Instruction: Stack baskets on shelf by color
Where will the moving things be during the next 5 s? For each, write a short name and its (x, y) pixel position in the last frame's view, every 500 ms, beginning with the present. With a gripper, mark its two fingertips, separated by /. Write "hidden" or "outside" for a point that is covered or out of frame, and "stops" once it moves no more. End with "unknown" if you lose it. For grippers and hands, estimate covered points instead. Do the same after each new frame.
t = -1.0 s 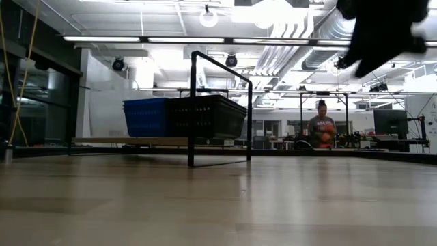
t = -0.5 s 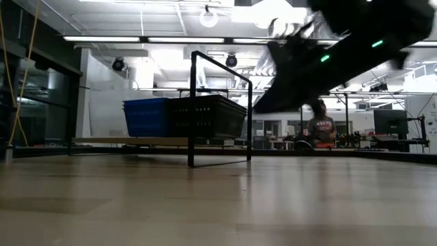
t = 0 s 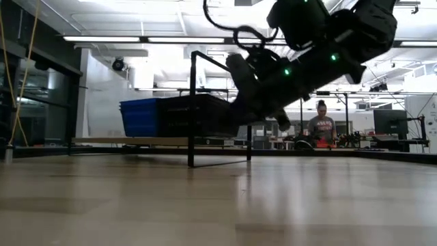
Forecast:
robot's left gripper: outside outside outside outside (105, 8)/(105, 8) (110, 22)/(110, 22) stops
robot's right gripper: (221, 125)/(221, 125) (210, 113)/(210, 113) (241, 79)/(241, 79) outside outside outside (352, 28)/(352, 28) (346, 57)/(346, 57) stops

